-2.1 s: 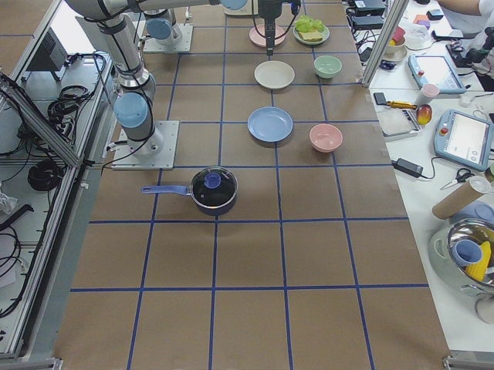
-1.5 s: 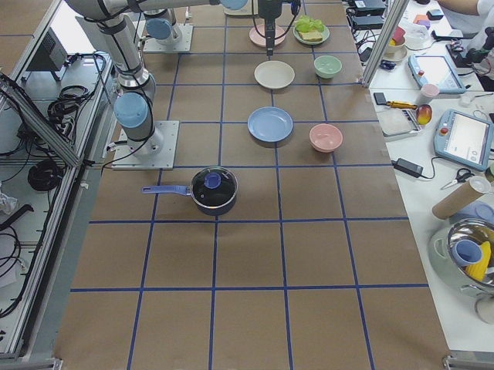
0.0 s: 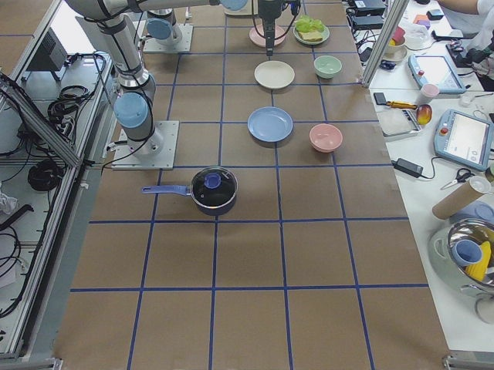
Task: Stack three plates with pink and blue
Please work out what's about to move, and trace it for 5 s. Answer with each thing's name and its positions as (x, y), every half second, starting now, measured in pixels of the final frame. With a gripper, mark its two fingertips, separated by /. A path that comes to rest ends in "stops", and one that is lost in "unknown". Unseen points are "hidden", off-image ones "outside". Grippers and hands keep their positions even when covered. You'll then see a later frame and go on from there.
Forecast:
pink plate: (267, 35) (267, 35) (267, 35) (267, 35) (269, 41) (271, 50) (273, 59) (273, 65) (272, 70) stops
robot's left gripper: (264, 28)/(265, 35) (265, 37)/(266, 43) (265, 41)/(266, 45) (267, 43)/(267, 43) (268, 42)/(268, 43) (275, 43)/(275, 44) (274, 61)/(274, 62) (269, 78)/(269, 78) (267, 83)/(267, 83) (272, 82)/(272, 83) (271, 76)/(270, 83)

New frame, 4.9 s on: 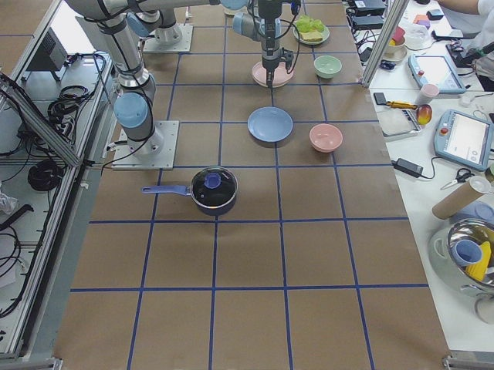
blue plate: (270, 124) (270, 124) (270, 124) (270, 124) (270, 124) (270, 124) (277, 117) (279, 103) (275, 84) (272, 71) (272, 71)
robot's left gripper: (271, 79)/(271, 85) (271, 53)/(269, 67) (274, 17)/(272, 31) outside outside outside stops
robot's right gripper: (270, 40)/(270, 55) (273, 46)/(273, 61) (278, 73)/(280, 90) (284, 107)/(287, 124) (278, 129)/(281, 145) (274, 137)/(276, 146) (278, 137)/(278, 137) (288, 120)/(288, 120) (282, 94)/(282, 95) (269, 80)/(269, 81) (269, 81)/(269, 82)

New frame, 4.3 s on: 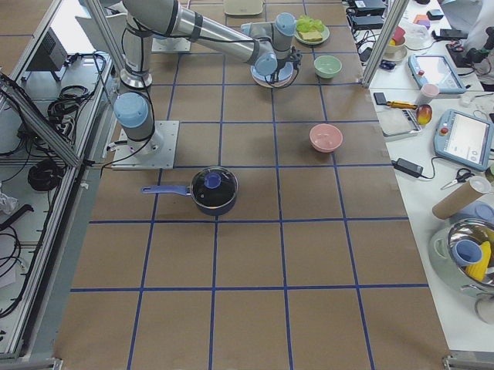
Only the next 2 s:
robot's right gripper: (272, 82)/(272, 82) (268, 81)/(268, 82) (274, 78)/(274, 83) (284, 57)/(285, 72) (278, 49)/(281, 66)

